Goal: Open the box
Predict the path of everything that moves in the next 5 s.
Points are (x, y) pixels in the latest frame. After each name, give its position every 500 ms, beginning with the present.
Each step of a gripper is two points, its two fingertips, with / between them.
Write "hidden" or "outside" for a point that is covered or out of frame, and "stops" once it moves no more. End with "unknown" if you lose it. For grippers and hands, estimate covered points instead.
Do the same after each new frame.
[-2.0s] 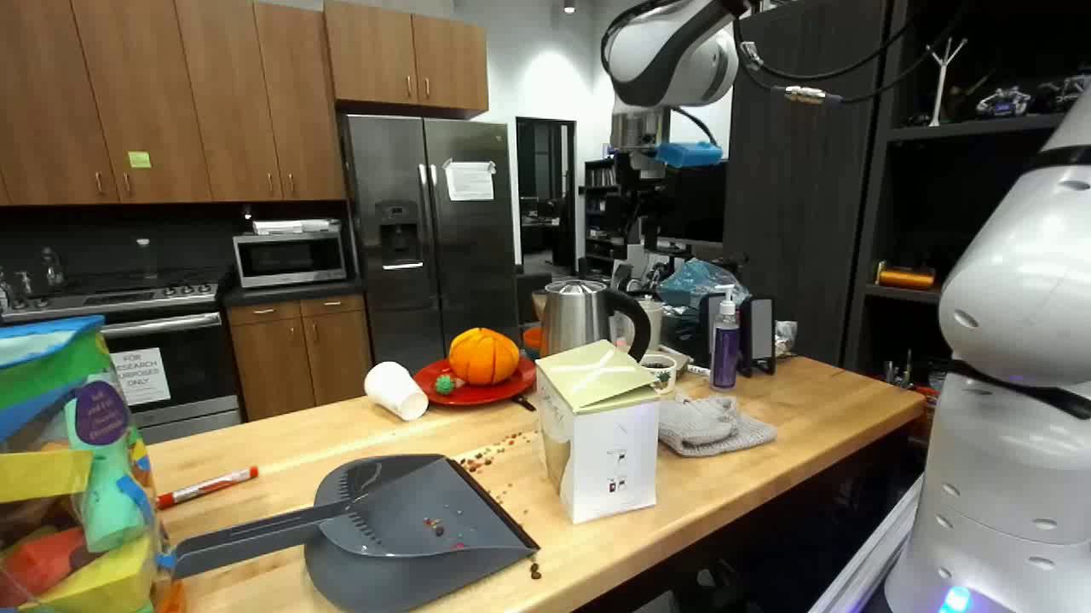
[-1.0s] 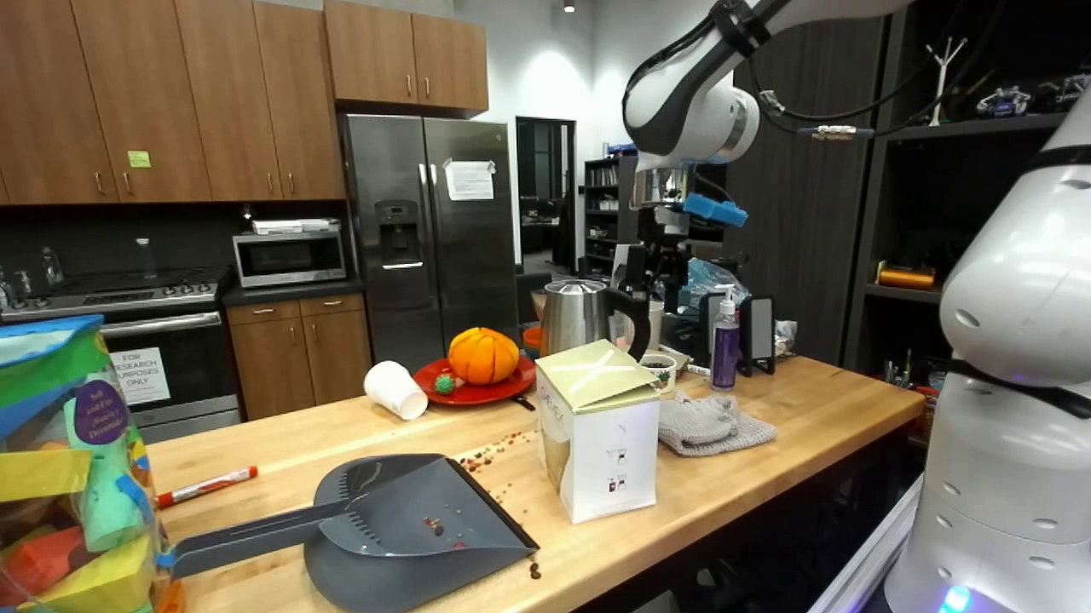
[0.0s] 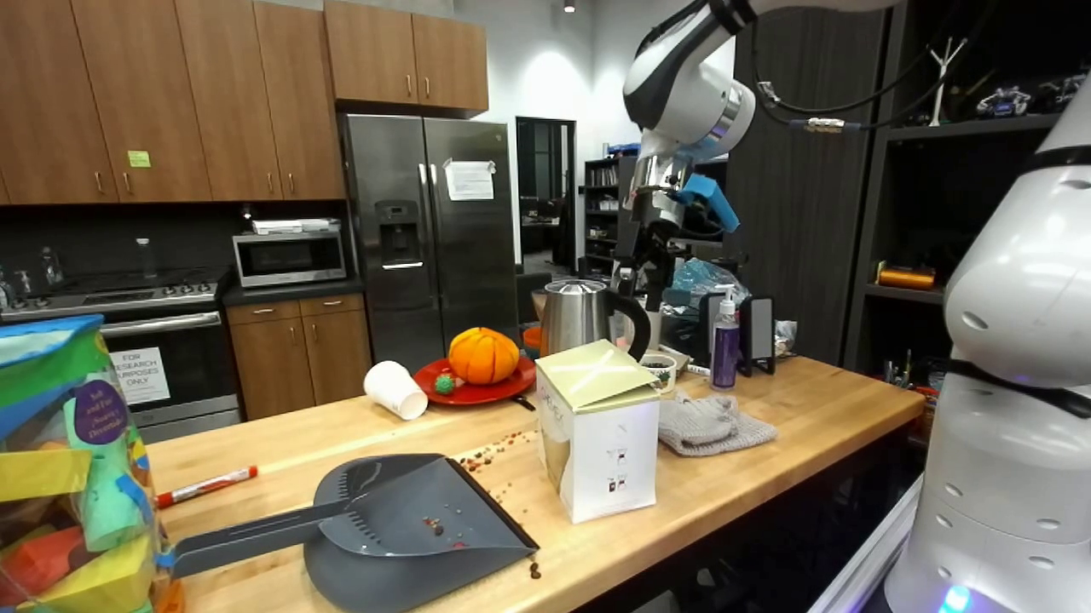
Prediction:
gripper: (651, 312)/(627, 300) (649, 313)/(627, 300) (661, 342)/(635, 320) (667, 366)/(644, 340) (667, 372)/(653, 340) (656, 380)/(645, 346) (631, 375)/(620, 343) (623, 378)/(612, 346) stops

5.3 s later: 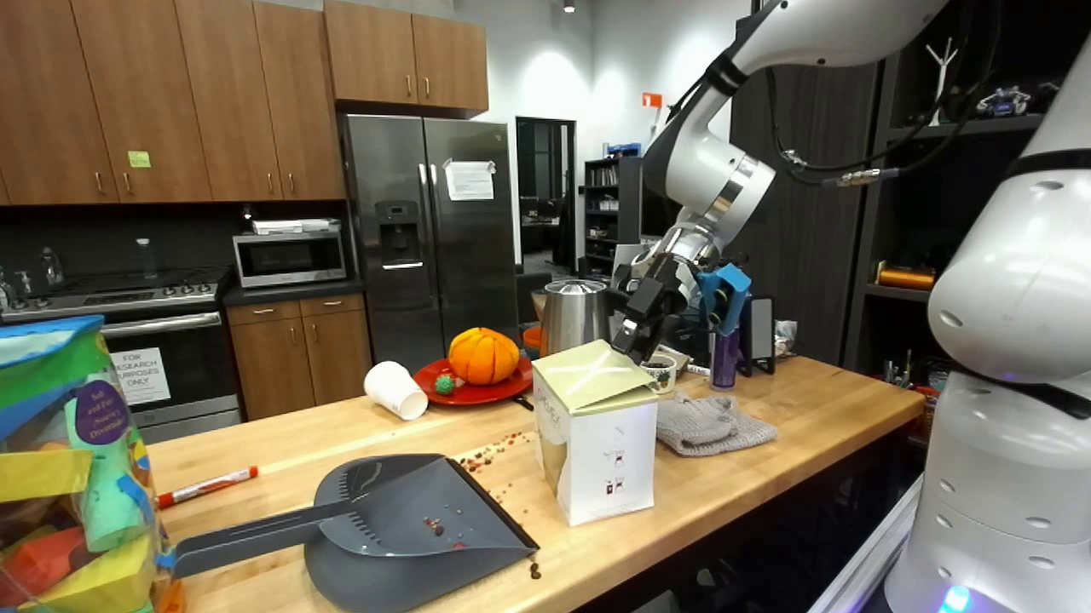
gripper: (623, 378)/(618, 355) (621, 374)/(617, 359) (607, 361)/(601, 350) (602, 354)/(595, 345) (590, 340)/(580, 333) (576, 323)/(563, 319) (564, 313)/(547, 311) (550, 315)/(530, 314) (538, 333)/(517, 335) (530, 351)/(509, 359) (527, 359)/(505, 375)

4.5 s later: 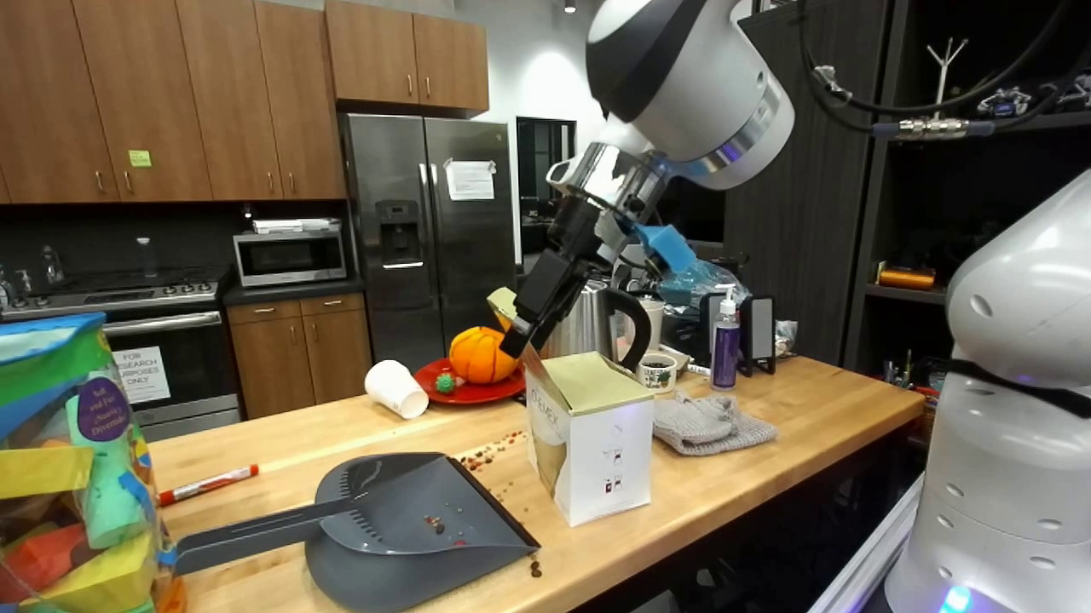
gripper: (531, 350)/(509, 358) (527, 360)/(505, 375) (528, 359)/(508, 373) (528, 374)/(510, 387) (532, 397)/(516, 412) (532, 407)/(516, 426) (529, 413)/(513, 441) (527, 424)/(512, 461) stops

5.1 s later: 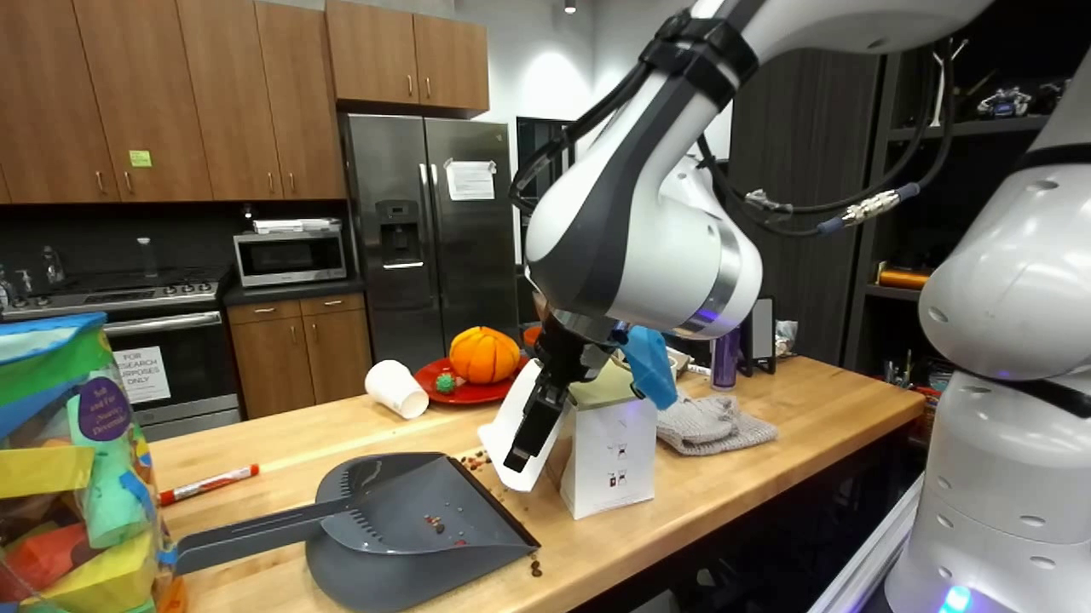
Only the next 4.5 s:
gripper: (529, 423)/(513, 468) (528, 420)/(509, 465) (517, 406)/(499, 452) (510, 374)/(490, 418) (517, 342)/(494, 378) (537, 332)/(519, 354) (612, 318)/(612, 326) (698, 310)/(711, 313) (709, 324)/(721, 323) (708, 328)/(719, 326)

